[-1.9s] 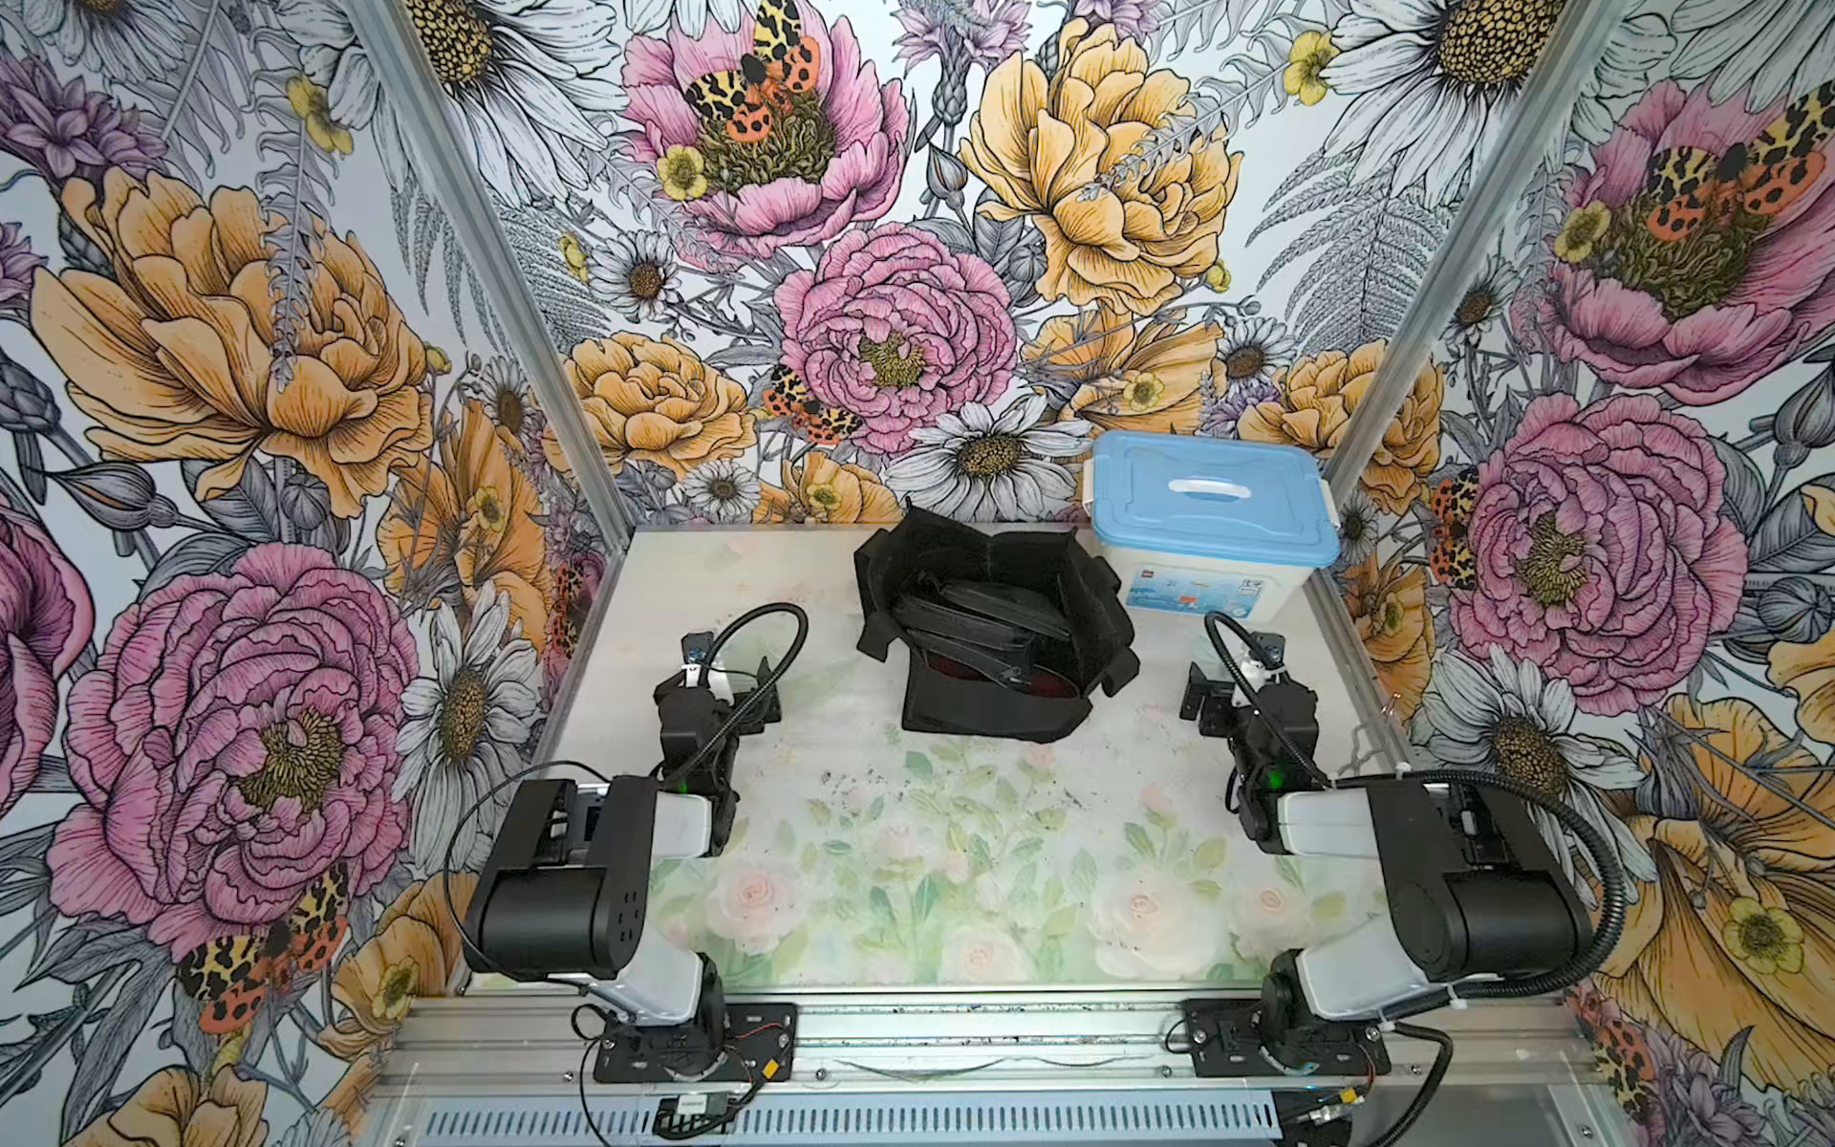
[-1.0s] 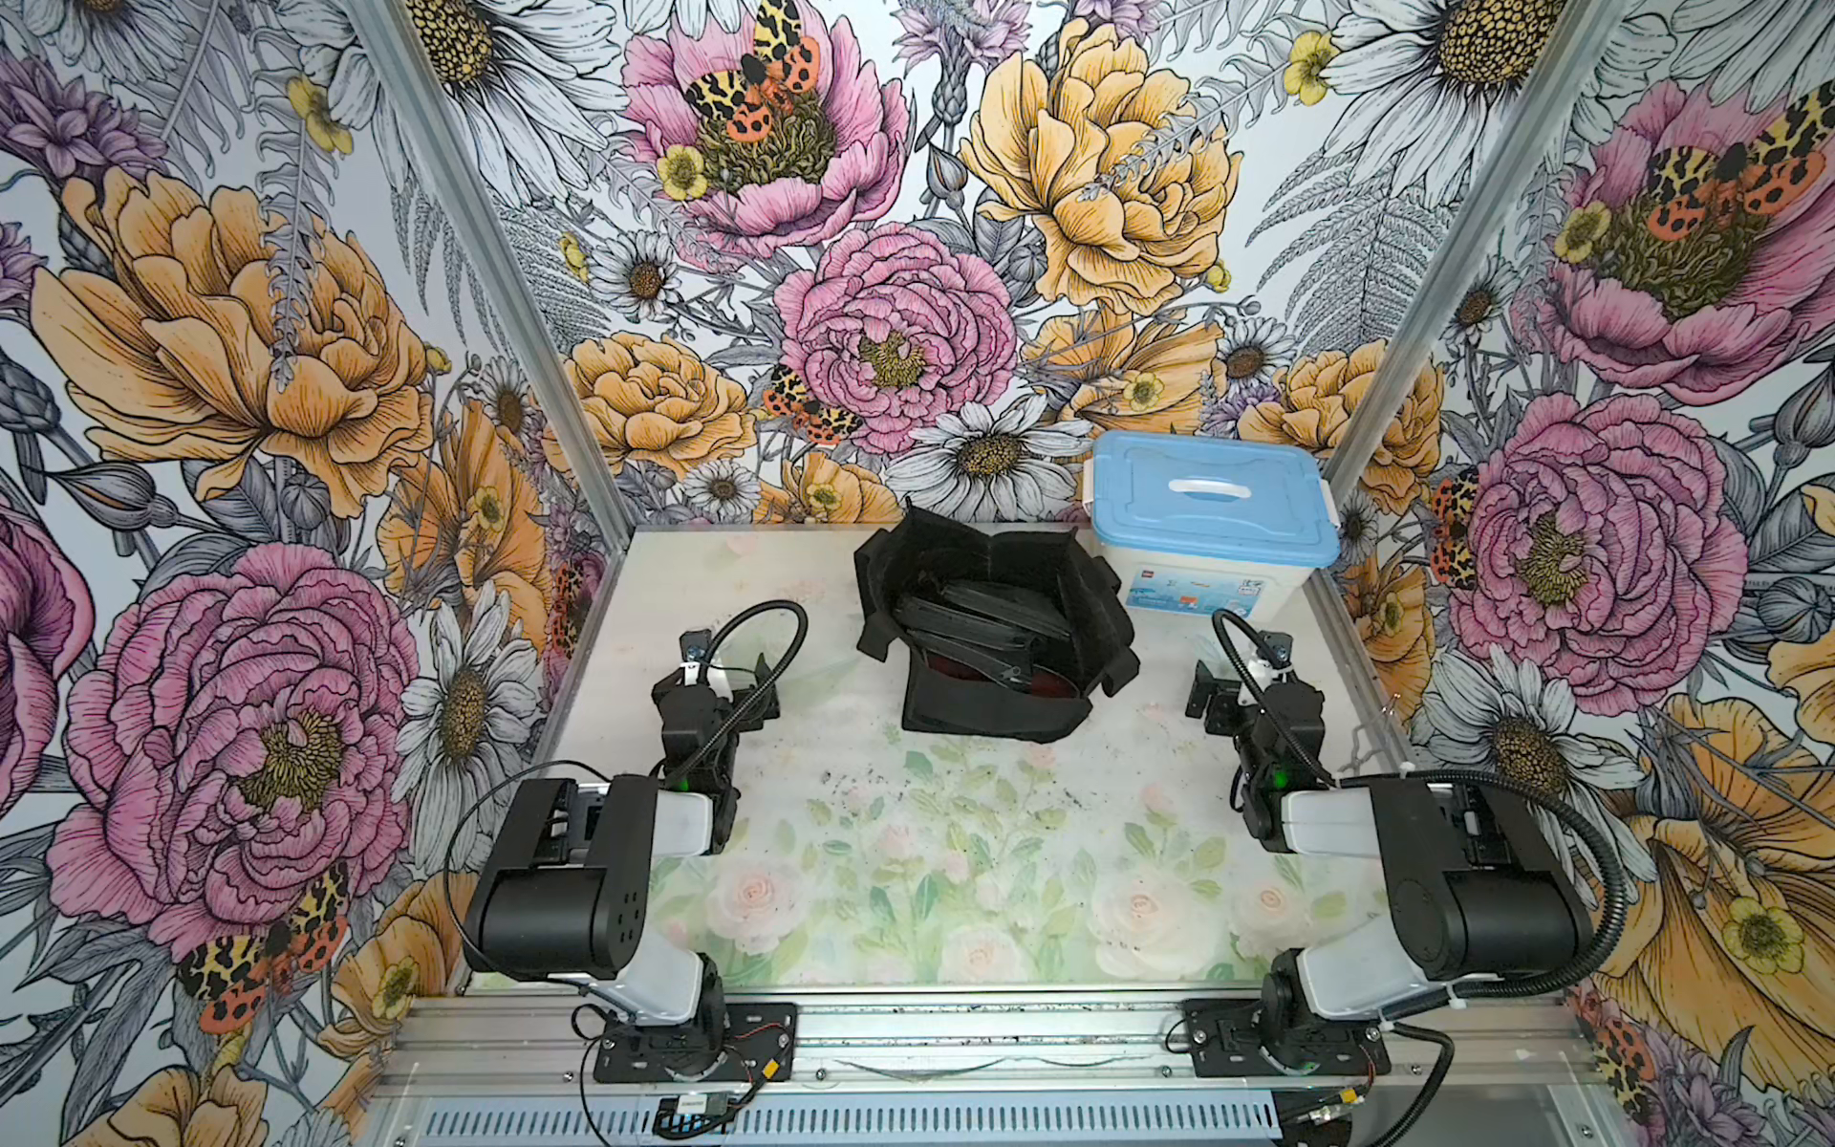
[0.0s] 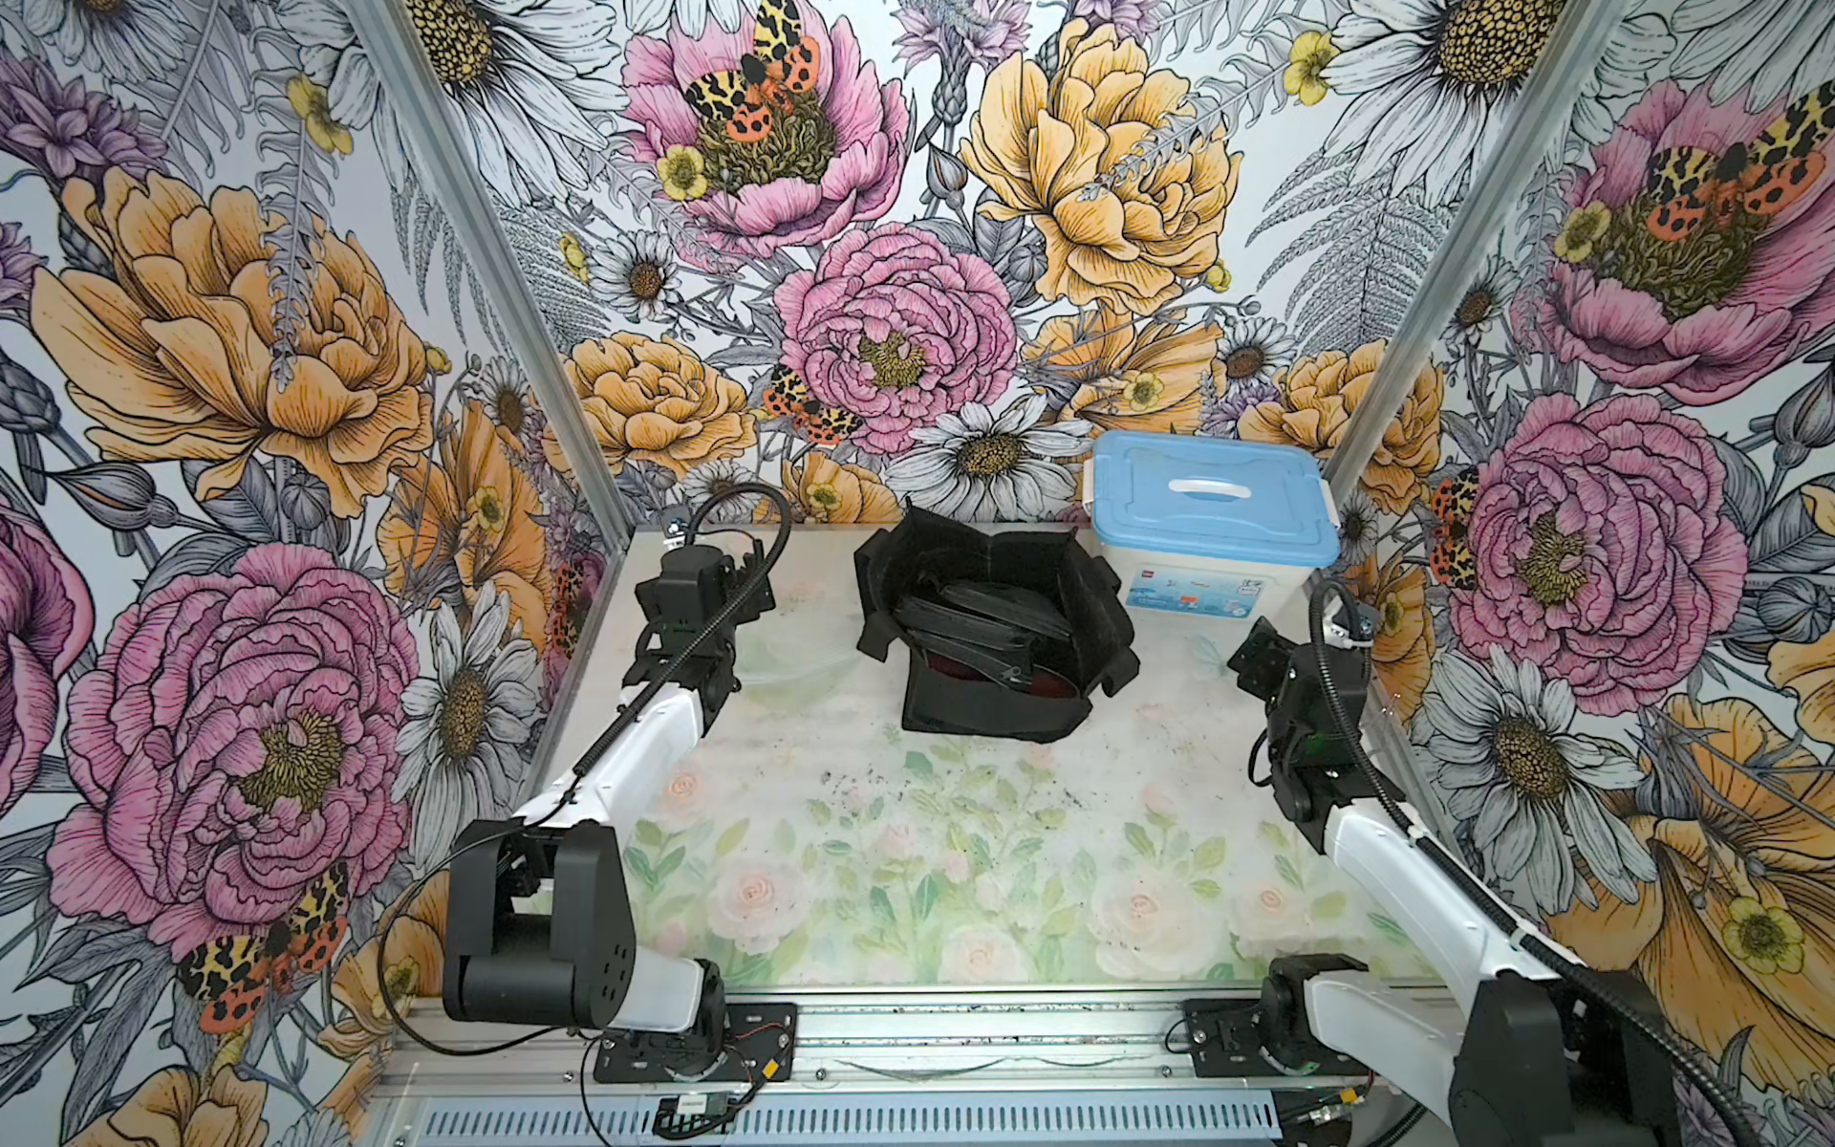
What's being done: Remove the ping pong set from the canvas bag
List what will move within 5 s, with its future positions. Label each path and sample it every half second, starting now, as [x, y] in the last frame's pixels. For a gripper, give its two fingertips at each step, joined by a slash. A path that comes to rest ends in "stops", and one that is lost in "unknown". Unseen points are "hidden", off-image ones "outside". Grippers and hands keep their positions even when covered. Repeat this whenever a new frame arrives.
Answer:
black canvas bag: [995, 625] [995, 625] [995, 625] [995, 625] [978, 627] [922, 630] [914, 662] [917, 675] [917, 677] [931, 687] [944, 695]
black paddle case with strap: [975, 631] [975, 631] [975, 631] [975, 631] [968, 633] [926, 625] [921, 676] [925, 691] [926, 691] [942, 693] [960, 698]
clear-front case with red paddle: [1004, 611] [1004, 611] [1004, 611] [1004, 611] [978, 634] [933, 644] [923, 697] [925, 713] [926, 714] [944, 718] [963, 724]
maroon paddle case: [1018, 674] [1018, 674] [1018, 674] [1018, 674] [1014, 672] [976, 658] [952, 715] [953, 733] [955, 734] [971, 744] [988, 753]
robot's left gripper: [671, 578]/[746, 559] [777, 447]/[862, 474] [946, 485]/[984, 548] [985, 516]/[992, 531] [959, 512]/[959, 512] [857, 526]/[858, 526] [897, 542]/[898, 543] [898, 555]/[899, 555] [894, 550]/[895, 550] [928, 569]/[929, 569] [944, 579]/[945, 580]
robot's right gripper: [1259, 622]/[1319, 653] [1203, 612]/[1243, 646] [1147, 648]/[1181, 679] [1144, 656]/[1178, 685] [1120, 648]/[1156, 673] [1059, 614]/[1099, 633] [1008, 614]/[1047, 629] [998, 660]/[1035, 675] [959, 679]/[995, 697] [990, 663]/[1018, 692] [1003, 670]/[1027, 705]

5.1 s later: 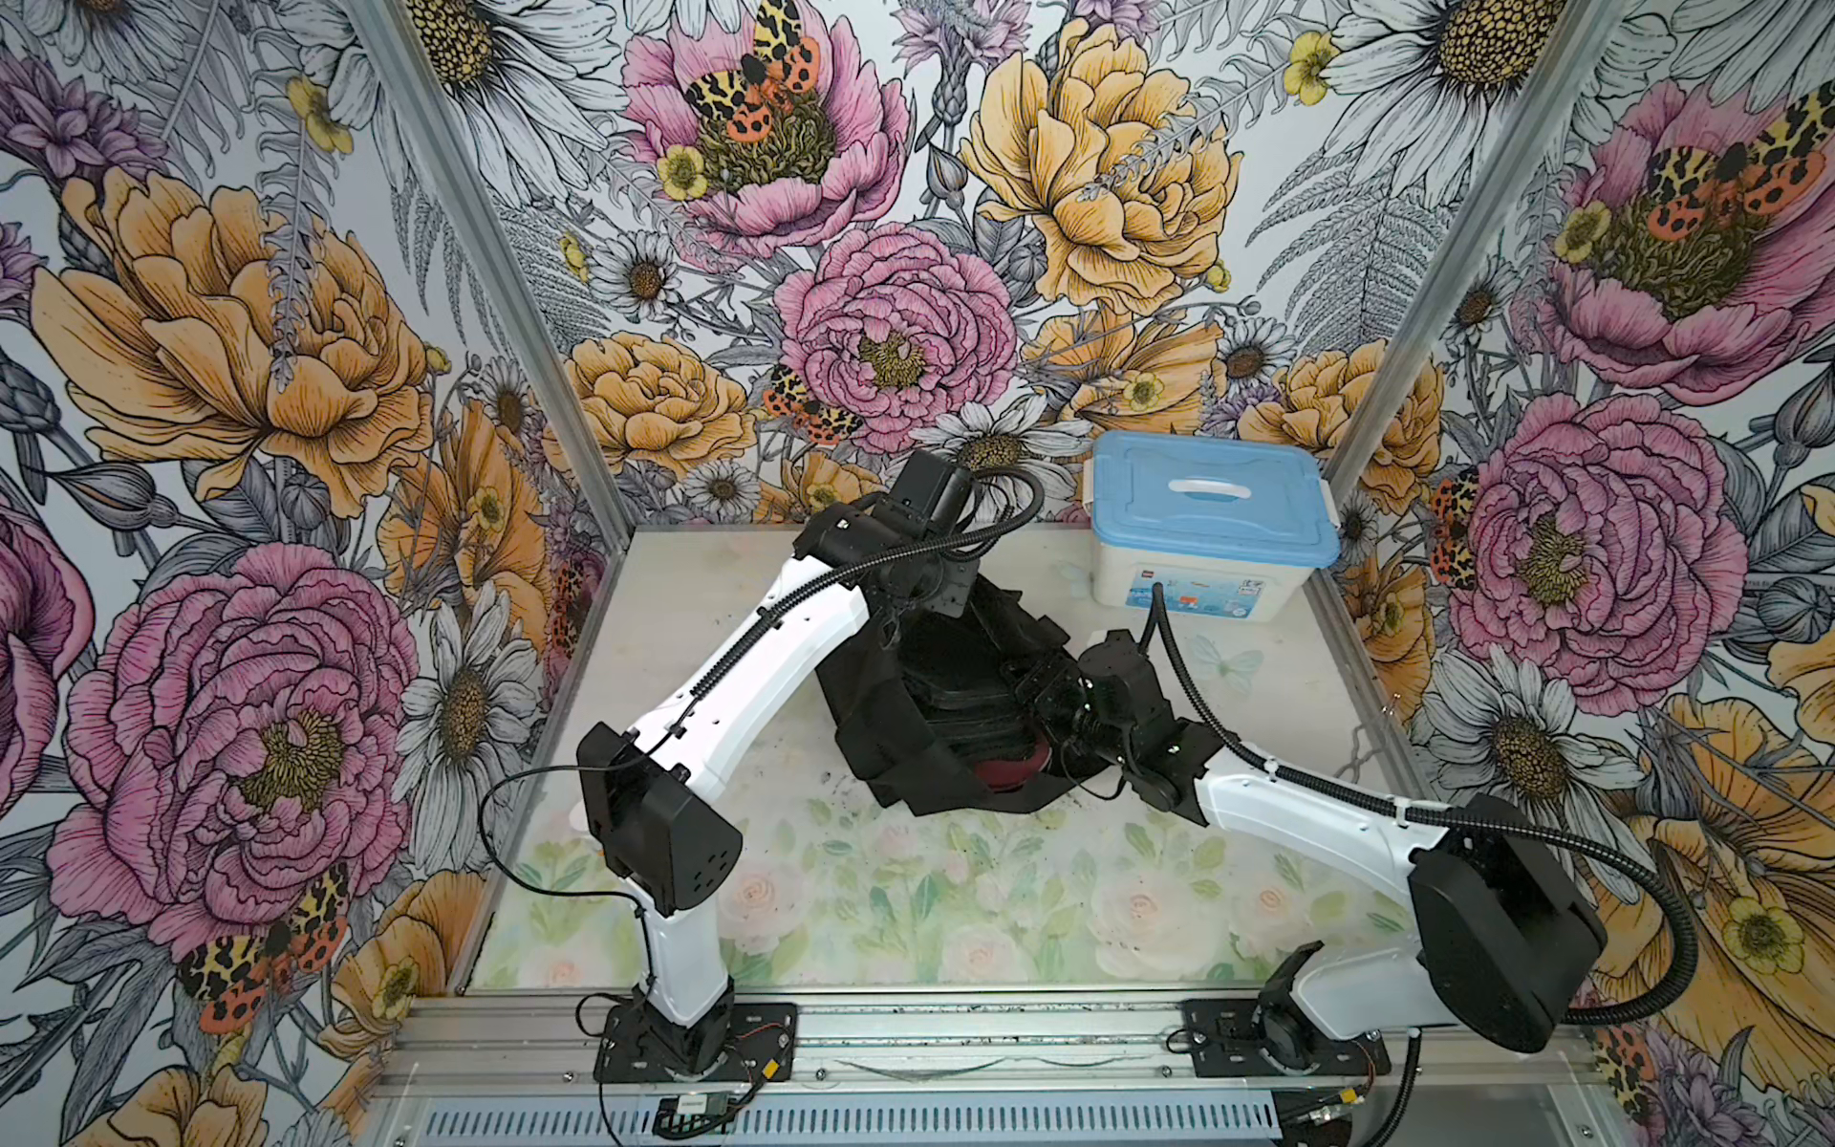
black canvas bag: [946, 697] [952, 697] [952, 697] [951, 697] [948, 696] [943, 693] [937, 686] [932, 679] [925, 671] [916, 659] [900, 657]
black paddle case with strap: [963, 700] [972, 694] [972, 687] [971, 679] [968, 675] [961, 668] [954, 656] [969, 642] [1018, 619] [1159, 576] [1276, 613]
clear-front case with red paddle: [966, 725] [975, 725] [975, 723] [976, 719] [978, 717] hidden hidden hidden hidden [937, 654] [923, 654]
maroon paddle case: [992, 754] [1001, 751] [1002, 750] [1005, 747] [1006, 744] [1006, 737] [1005, 723] [1004, 714] hidden [983, 676] [969, 674]
robot's left gripper: [947, 581]/[948, 581] [951, 587]/[951, 587] [953, 589]/[953, 589] [952, 591]/[953, 591] [949, 592]/[949, 592] [924, 585]/[925, 585] [898, 575]/[899, 575] [877, 569]/[878, 569] [861, 565]/[861, 565] [824, 562]/[824, 562] [806, 564]/[807, 564]
robot's right gripper: [1006, 666]/[1028, 701] [1007, 644]/[1027, 680] [1001, 638]/[1015, 662] [991, 643]/[1000, 656] [994, 641]/[999, 649] [994, 619]/[999, 626] [1010, 604]/[1015, 609] [1027, 596]/[1031, 599] [1081, 574]/[1085, 576] [1249, 523]/[1253, 524] [1322, 576]/[1329, 578]

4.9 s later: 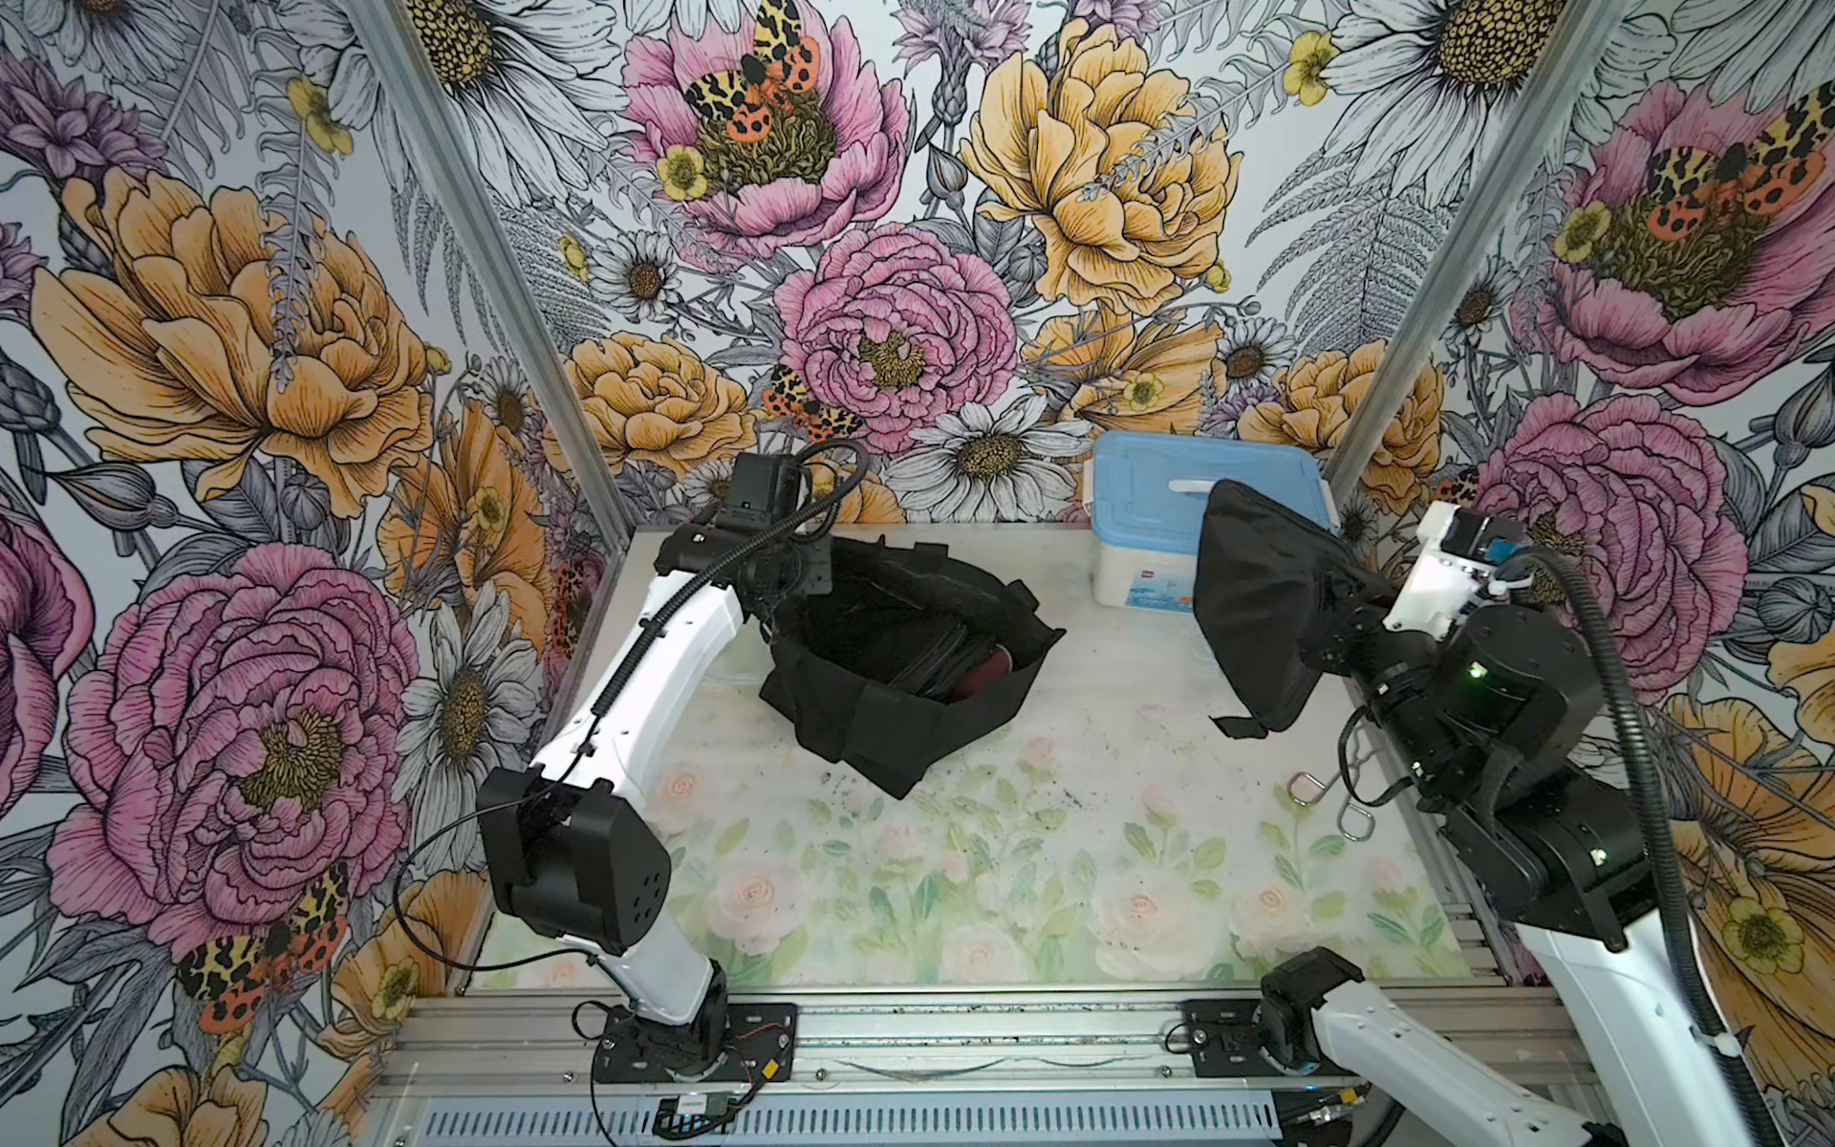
black paddle case with strap: [1267, 599] [1310, 668] [1296, 726] [1263, 737] [1217, 722] [1187, 711] stops
clear-front case with red paddle: [923, 654] [921, 654] [920, 654] [915, 656] [900, 660] [894, 660] [891, 661] [889, 665] [889, 670] [891, 681] [894, 688]
maroon paddle case: [969, 674] [967, 674] [966, 674] [961, 676] [946, 680] [940, 680] [938, 680] [938, 684] [938, 695] [939, 712] [938, 727]
robot's left gripper: [807, 564]/[808, 564] [813, 566]/[813, 566] [815, 567]/[815, 567] [808, 566]/[808, 566] [789, 563]/[790, 563] [786, 562]/[786, 562] [781, 565]/[781, 565] [779, 565]/[780, 565] [786, 564]/[786, 564] [826, 558]/[826, 558] [848, 561]/[848, 561]
robot's right gripper: [1319, 559]/[1326, 561] [1313, 621]/[1321, 622] [1283, 654]/[1289, 653] [1220, 673]/[1225, 672] [1168, 667]/[1173, 665] [1126, 664]/[1131, 662] [1081, 670]/[1106, 667] [1071, 606]/[1117, 612] [1049, 591]/[1092, 595] [966, 658]/[1007, 650] [914, 703]/[956, 700]

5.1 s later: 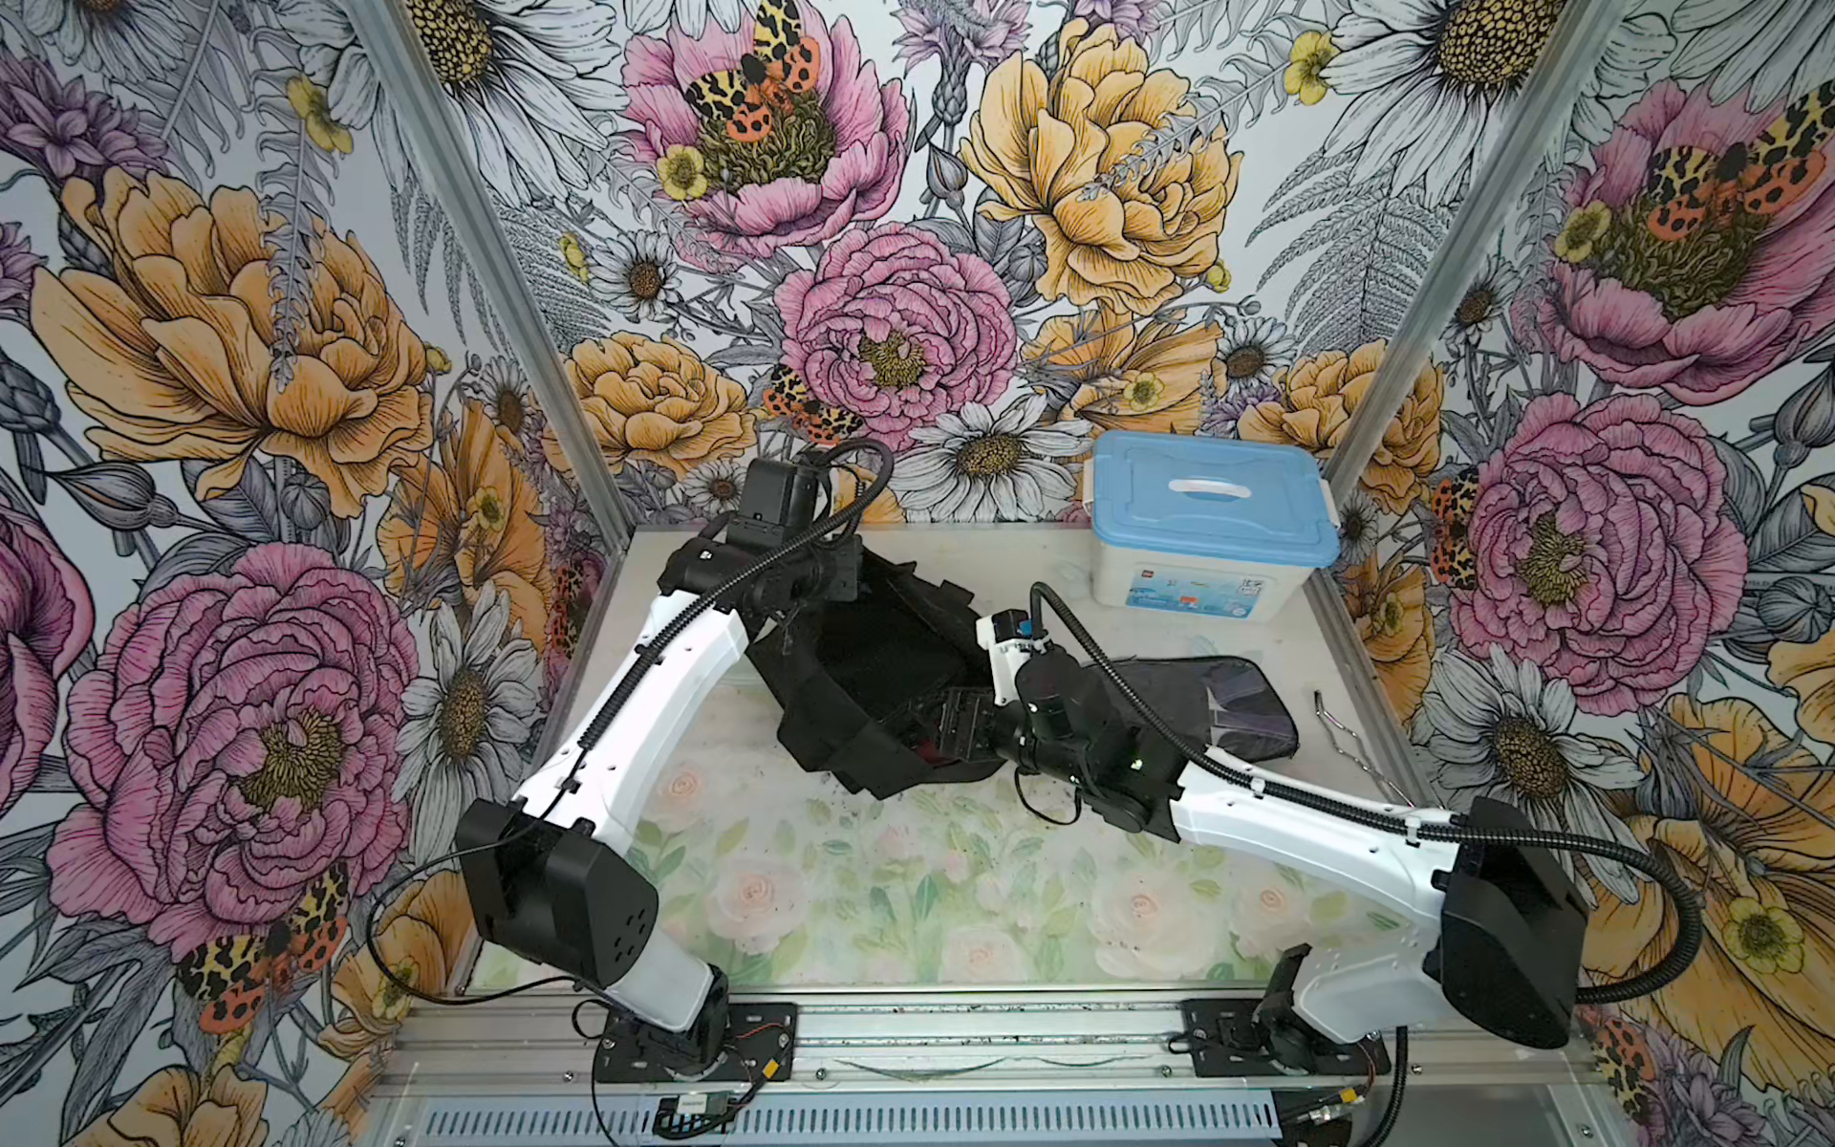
robot's left gripper: [847, 562]/[848, 562] [845, 568]/[846, 568] [860, 568]/[861, 568] stops
robot's right gripper: [912, 702]/[955, 702] [918, 674]/[956, 695] [936, 668]/[968, 697] [945, 670]/[976, 700] [944, 672]/[975, 701] [939, 655]/[966, 681] [927, 653]/[949, 677] [906, 656]/[926, 676] [903, 659]/[913, 668] [923, 652]/[935, 659] [943, 642]/[956, 647]

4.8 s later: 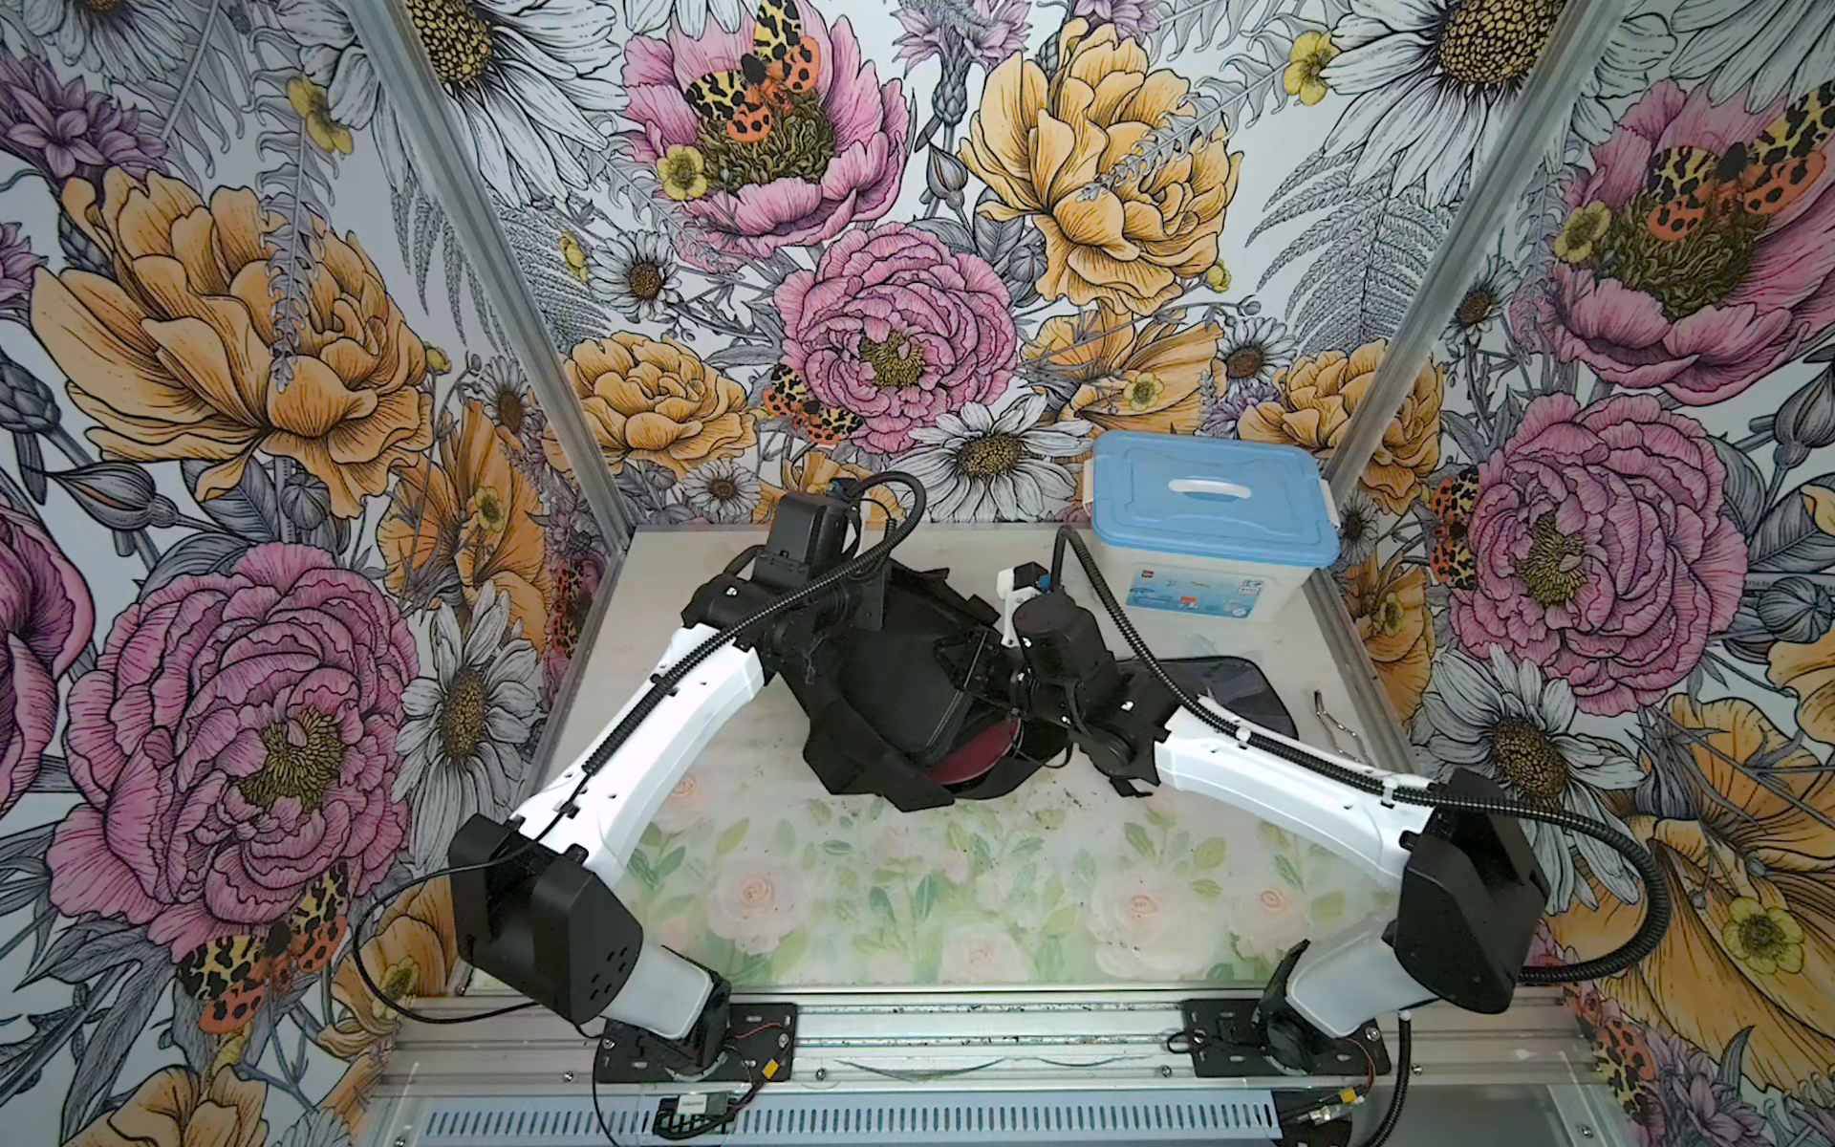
black canvas bag: [906, 688] [906, 683] [903, 677] [887, 658] [883, 653] [879, 650] [865, 649] [831, 648] [805, 647] [788, 651] [777, 654]
clear-front case with red paddle: [897, 677] [908, 671] [920, 666] [942, 657] [1003, 619] [1066, 578] [1108, 552] [1093, 569] [1043, 605] [1006, 621] [993, 640]
maroon paddle case: [966, 746] [961, 737] [950, 732] hidden hidden hidden [931, 670] [896, 671] [869, 669] [851, 672] [837, 674]
robot's left gripper: [874, 583]/[874, 583] [858, 577]/[858, 577] [842, 573]/[842, 573] [816, 570]/[817, 570] [800, 570]/[800, 570] [789, 569]/[790, 569] [780, 569]/[780, 569] [720, 568]/[721, 568] [706, 568]/[706, 568] [681, 578]/[681, 578] [674, 584]/[675, 583]
robot's right gripper: [937, 645]/[949, 651] [948, 637]/[962, 642] [957, 633]/[970, 637] [983, 618]/[997, 622] [1011, 601]/[1024, 604] [1101, 556]/[1114, 557] [1153, 538]/[1171, 539] [1108, 555]/[1127, 553] [1030, 594]/[1047, 586] [974, 628]/[988, 616] [968, 658]/[978, 644]

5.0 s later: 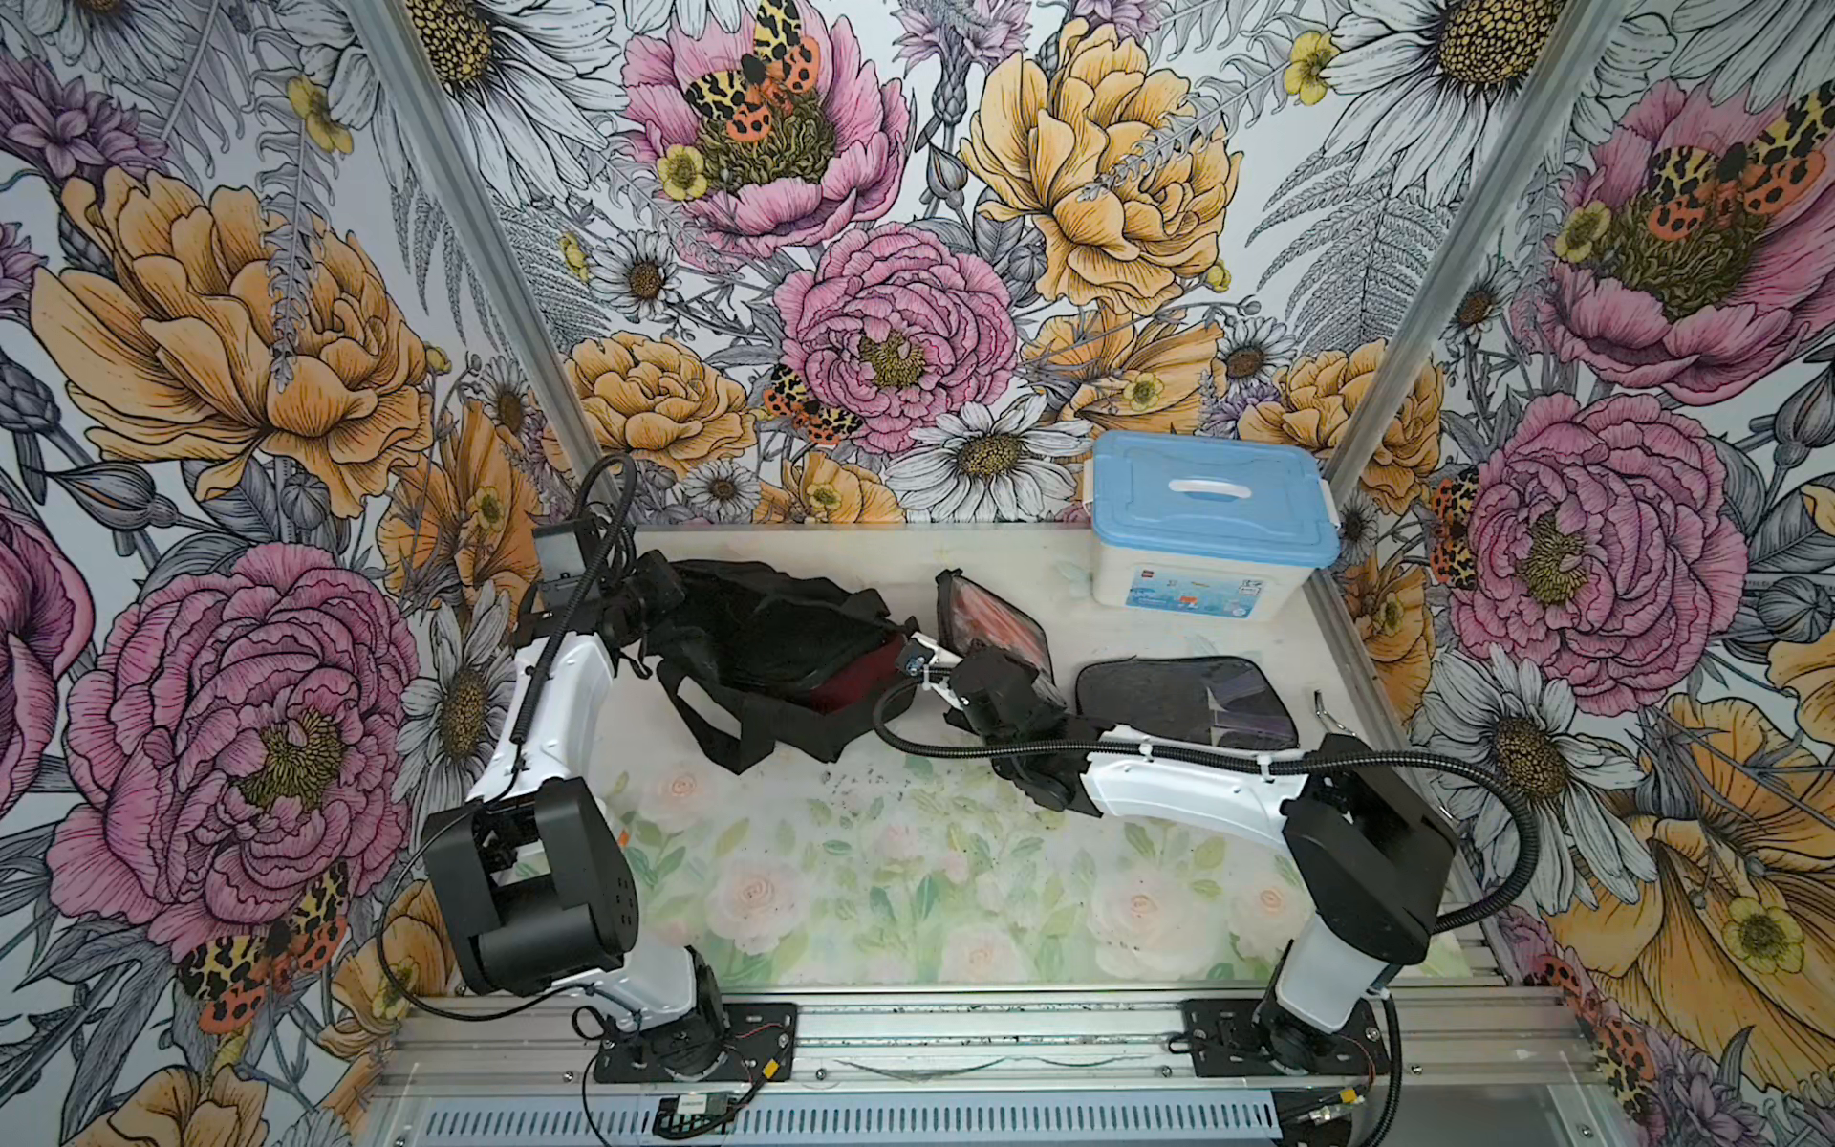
robot's right gripper: [968, 657]/[978, 643] [974, 666]/[983, 654] [991, 672]/[1001, 661] [983, 693]/[990, 682] [972, 690]/[979, 679] [968, 692]/[979, 672] [967, 711]/[985, 666] [957, 708]/[984, 648] [948, 711]/[981, 653] [943, 682]/[985, 636] [953, 599]/[1004, 585]

